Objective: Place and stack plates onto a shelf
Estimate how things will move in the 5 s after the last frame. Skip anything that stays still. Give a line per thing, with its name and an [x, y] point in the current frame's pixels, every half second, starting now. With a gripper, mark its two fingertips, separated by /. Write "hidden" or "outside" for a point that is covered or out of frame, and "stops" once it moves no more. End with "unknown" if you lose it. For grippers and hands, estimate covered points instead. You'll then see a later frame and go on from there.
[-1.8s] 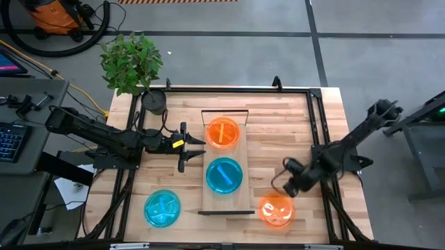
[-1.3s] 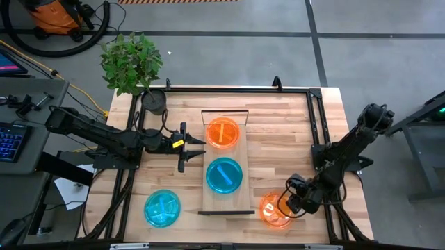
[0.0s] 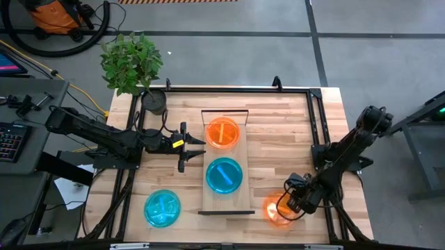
translucent orange plate: [280, 210] [281, 201] [280, 197] [280, 197] [280, 197] [280, 197] [280, 194] [276, 172] [275, 167] stops
robot's right gripper: [291, 196]/[291, 196] [292, 188]/[292, 188] [293, 176]/[293, 176] [292, 173]/[292, 173] [288, 178]/[288, 178] [273, 198]/[273, 198] [275, 198]/[275, 198] [268, 166]/[268, 166] [289, 161]/[290, 161] [286, 169]/[292, 166] [284, 163]/[286, 163]

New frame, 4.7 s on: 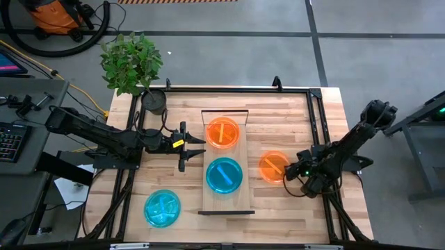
translucent orange plate: [275, 167] [271, 166] [270, 165] [269, 166] [268, 167] [268, 167] [268, 167] [268, 167] [268, 166] [269, 162] [270, 158]
robot's right gripper: [284, 166]/[290, 164] [285, 161]/[286, 161] [286, 157]/[286, 157] [286, 154]/[286, 154] [281, 156]/[282, 155] [278, 158]/[282, 155] [276, 154]/[280, 151] [280, 162]/[285, 160] [278, 165]/[283, 163] [282, 161]/[282, 161] [284, 153]/[284, 153]

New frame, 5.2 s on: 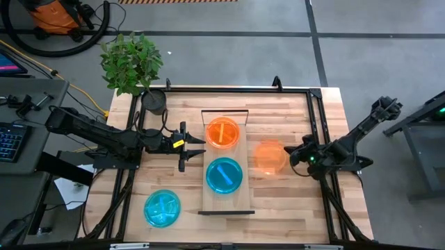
translucent orange plate: [270, 157] [254, 145] [238, 133] [227, 130] [224, 135] [224, 138] stops
robot's left gripper: [206, 143]/[206, 150] [206, 143]/[206, 150] [206, 143]/[206, 150] [206, 143]/[206, 150] [206, 143]/[206, 150] [206, 143]/[206, 150] [206, 145]/[206, 152] [187, 186]/[184, 192] [183, 185]/[181, 192] [180, 197]/[176, 203] [180, 196]/[175, 201]
robot's right gripper: [284, 148]/[284, 148] [276, 136]/[276, 136] [254, 130]/[254, 130] [241, 126]/[241, 126] [239, 130]/[239, 130] [238, 132]/[240, 131] [242, 133]/[248, 129] [258, 143]/[264, 137] stops

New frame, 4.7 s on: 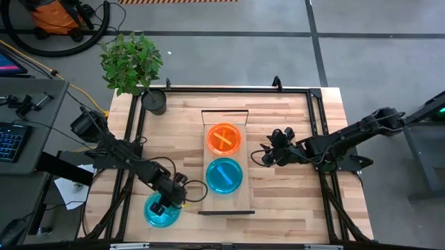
translucent blue plate: [162, 208] [163, 208] [163, 208] [173, 195] [186, 179] [205, 171] [224, 168] [224, 170] stops
robot's left gripper: [178, 199]/[174, 204] [182, 194]/[177, 199] [179, 195]/[174, 200] [176, 198]/[176, 198] [182, 179]/[182, 179] [195, 134]/[195, 134] [213, 155]/[213, 155] [213, 158]/[214, 159] [214, 157]/[215, 162] [207, 140]/[209, 147] [201, 143]/[203, 150]

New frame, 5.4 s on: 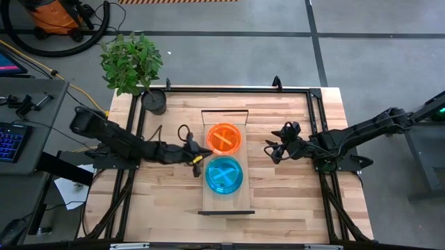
robot's left gripper: [213, 152]/[213, 152] [213, 158]/[213, 158] [215, 159]/[215, 159] [214, 159]/[214, 159] [214, 160]/[214, 160] [213, 149]/[213, 149] [195, 139]/[195, 139] [188, 146]/[188, 146] [186, 144]/[186, 144] stops
robot's right gripper: [266, 140]/[271, 134] [266, 140]/[271, 134] [266, 140]/[271, 134] [266, 140]/[271, 134] [266, 140]/[271, 134] [266, 140]/[271, 134] [266, 139]/[272, 133] [268, 141]/[273, 134] [283, 140]/[288, 134] [284, 136]/[284, 136] [276, 136]/[276, 136]

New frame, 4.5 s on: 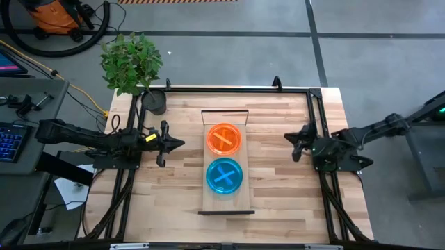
robot's left gripper: [185, 143]/[185, 143] [185, 143]/[185, 143] [185, 143]/[185, 143] [183, 143]/[183, 143] [180, 150]/[180, 150] [177, 146]/[177, 146] stops
robot's right gripper: [284, 136]/[284, 136] [276, 136]/[276, 136] [277, 136]/[277, 136] [278, 143]/[278, 143] [278, 144]/[278, 144] [278, 145]/[278, 145] [278, 145]/[278, 145] [278, 143]/[278, 143] [278, 146]/[278, 146] [278, 146]/[278, 146] [280, 143]/[280, 143]

